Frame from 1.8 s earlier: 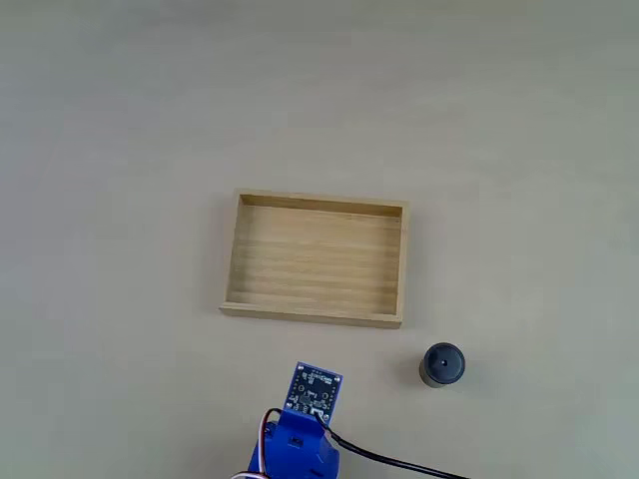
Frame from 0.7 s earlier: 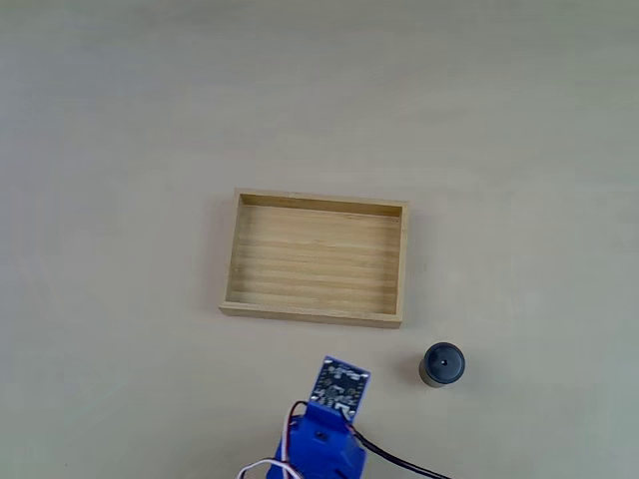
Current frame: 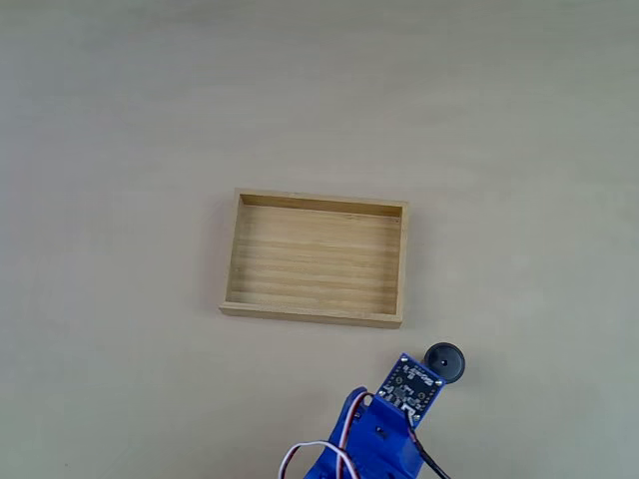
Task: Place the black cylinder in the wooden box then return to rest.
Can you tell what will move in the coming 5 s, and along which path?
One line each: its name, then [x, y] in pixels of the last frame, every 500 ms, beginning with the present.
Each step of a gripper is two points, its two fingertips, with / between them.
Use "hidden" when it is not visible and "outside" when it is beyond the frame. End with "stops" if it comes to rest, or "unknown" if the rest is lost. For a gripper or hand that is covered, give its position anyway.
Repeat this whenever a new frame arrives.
blue robot gripper: [363, 389]/[396, 407] [388, 374]/[425, 398] [404, 362]/[444, 390] [407, 353]/[450, 382] [415, 349]/[458, 378] [423, 348]/[464, 378] [428, 347]/[468, 378] [424, 348]/[464, 378] [422, 350]/[460, 378] [424, 351]/[457, 374] [405, 331]/[438, 350]

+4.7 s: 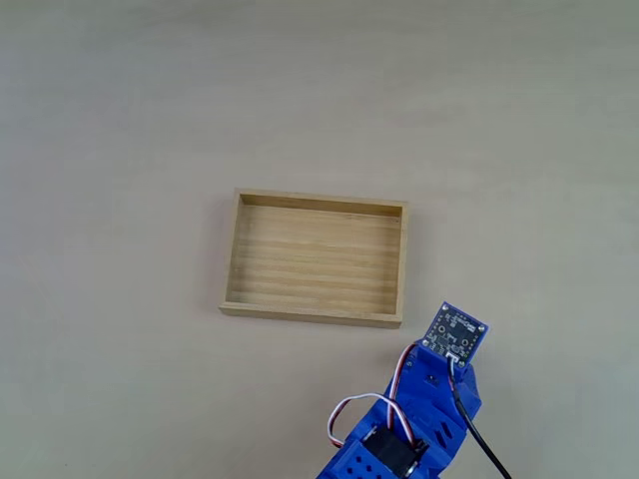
blue robot gripper: [424, 350]/[455, 372] [392, 318]/[426, 335] [361, 285]/[397, 297] [322, 253]/[360, 258] [299, 241]/[338, 244] [297, 241]/[335, 244] [294, 245]/[333, 248] [292, 250]/[330, 252] [293, 253]/[335, 255] [293, 251]/[345, 253] [290, 251]/[347, 256]

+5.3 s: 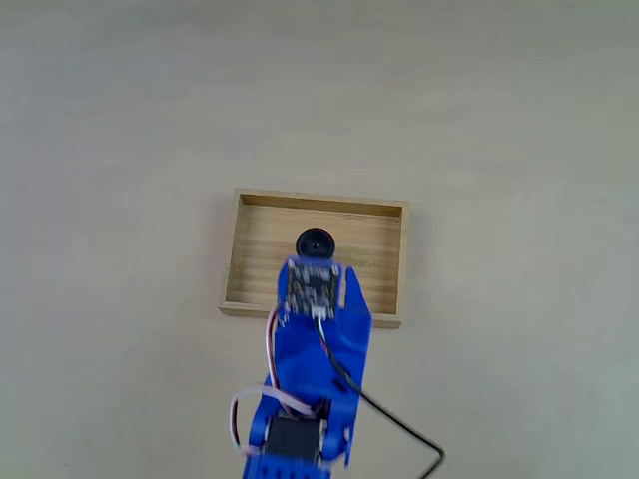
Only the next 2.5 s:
blue robot gripper: [290, 258]/[350, 267] [305, 315]/[339, 320] [316, 368]/[327, 370] [309, 400]/[318, 402] [304, 410]/[313, 412] [300, 418]/[309, 420]

